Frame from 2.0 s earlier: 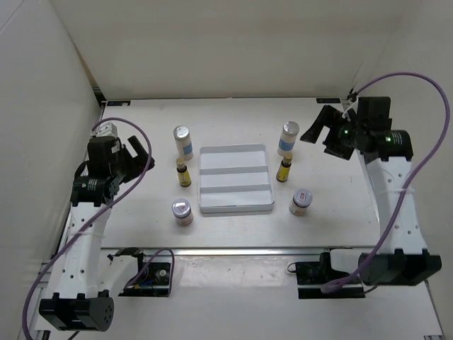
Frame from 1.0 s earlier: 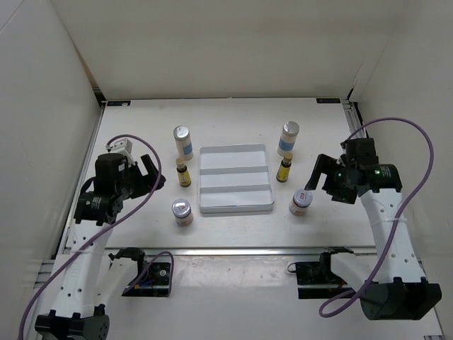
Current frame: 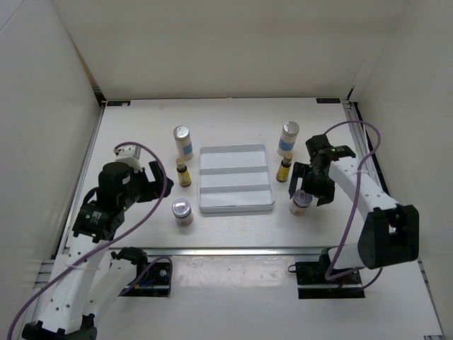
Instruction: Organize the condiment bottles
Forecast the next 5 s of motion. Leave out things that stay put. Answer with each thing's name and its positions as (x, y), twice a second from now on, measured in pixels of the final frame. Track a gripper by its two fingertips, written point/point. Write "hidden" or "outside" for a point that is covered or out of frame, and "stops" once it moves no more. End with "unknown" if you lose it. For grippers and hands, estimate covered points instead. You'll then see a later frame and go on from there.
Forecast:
short white-lidded jar: (300, 203) (300, 201) (280, 184) (265, 190) stops
short white-lidded jar: (183, 212) (183, 212) (183, 212) (183, 212) (183, 212) (183, 212) (183, 212) (183, 212) (183, 206) (198, 190) (213, 192)
robot's left gripper: (149, 185)/(172, 181) (148, 187)/(172, 182) (147, 188)/(170, 182) (146, 188)/(169, 182) (145, 187)/(168, 181) (157, 195)/(179, 189) (171, 207)/(193, 201) (169, 215)/(191, 209) (171, 211)/(189, 207) (193, 183)/(212, 182) (205, 190)/(223, 191)
robot's right gripper: (292, 197)/(317, 204) (292, 198)/(309, 202) (273, 171)/(291, 171) (256, 187)/(273, 184) (254, 191)/(270, 187) (248, 167)/(275, 159) (266, 176)/(294, 170) (269, 177)/(297, 172) (271, 183)/(299, 178) stops

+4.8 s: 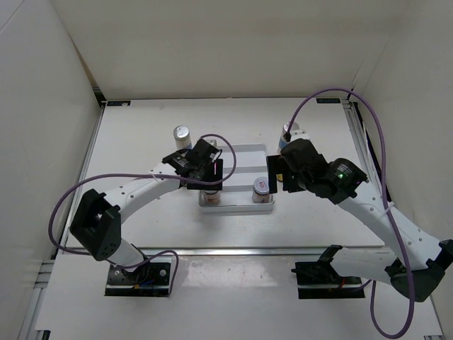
small yellow-label bottle: (284, 168) (284, 168) (284, 168) (284, 168) (284, 168) (284, 168) (285, 164) (273, 160) (263, 171) stops
robot's left gripper: (202, 187)/(220, 188) (208, 189)/(225, 190) (203, 191)/(225, 192) (177, 162)/(202, 162) (129, 183)/(155, 179) (128, 183)/(154, 179) (128, 182)/(154, 179) (128, 182)/(154, 179) (128, 182)/(154, 179) (129, 181)/(156, 178) (157, 163)/(181, 162)
robot's right gripper: (270, 183)/(298, 179) (271, 186)/(298, 182) (276, 183)/(305, 179) (283, 160)/(310, 159) (275, 164)/(295, 162) (279, 164)/(293, 163) (282, 162)/(292, 161) (271, 153)/(281, 152) (259, 166)/(269, 163) (253, 164)/(276, 158) (260, 137)/(287, 132)

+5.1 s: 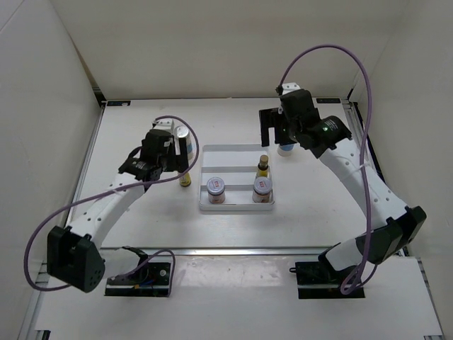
small yellow-label bottle: (183, 173) (183, 173) (183, 168) (191, 156) (204, 168) (208, 171) stops
tall blue-label shaker: (287, 139) (287, 139) (287, 139) (287, 139) (287, 139) (287, 139) (287, 139) (287, 139) (287, 136) (265, 135) (262, 149)
robot's left gripper: (161, 160)/(185, 160) (169, 164)/(191, 164) (178, 156)/(186, 156) (186, 130)/(194, 130) (206, 155)/(214, 156) (198, 158)/(220, 160) (163, 124)/(190, 123) (120, 170)/(147, 167) (118, 172)/(145, 168) (122, 172)/(148, 168) (123, 172)/(150, 168)
robot's right gripper: (263, 137)/(290, 133) (269, 146)/(295, 142) (272, 147)/(299, 143) (273, 149)/(300, 145) (275, 150)/(303, 147) (278, 153)/(305, 150) (288, 132)/(313, 132) (279, 137)/(301, 138) (282, 139)/(297, 139) (255, 138)/(270, 135) (255, 154)/(270, 151)

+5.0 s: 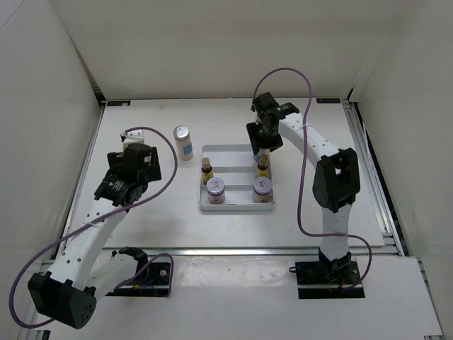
tall blue-label shaker: (183, 143) (183, 143) (183, 143) (183, 143) (183, 143) (187, 140) (195, 134) (204, 142) (208, 150) stops
robot's left gripper: (123, 172)/(150, 168) (135, 163)/(161, 161) (159, 123)/(184, 122) (169, 128)/(191, 128) (172, 133)/(193, 134) (175, 137)/(190, 137) (181, 125)/(197, 125) (198, 135)/(213, 137) (201, 144)/(215, 146) (198, 143)/(218, 146) (189, 120)/(211, 123)
robot's right gripper: (255, 154)/(270, 151) (251, 144)/(274, 139) (254, 141)/(279, 136) (257, 151)/(282, 145) (257, 150)/(282, 144) (257, 149)/(282, 144) (257, 153)/(282, 149) (257, 154)/(282, 150) (257, 156)/(282, 152) (258, 156)/(283, 152) (264, 153)/(290, 149)

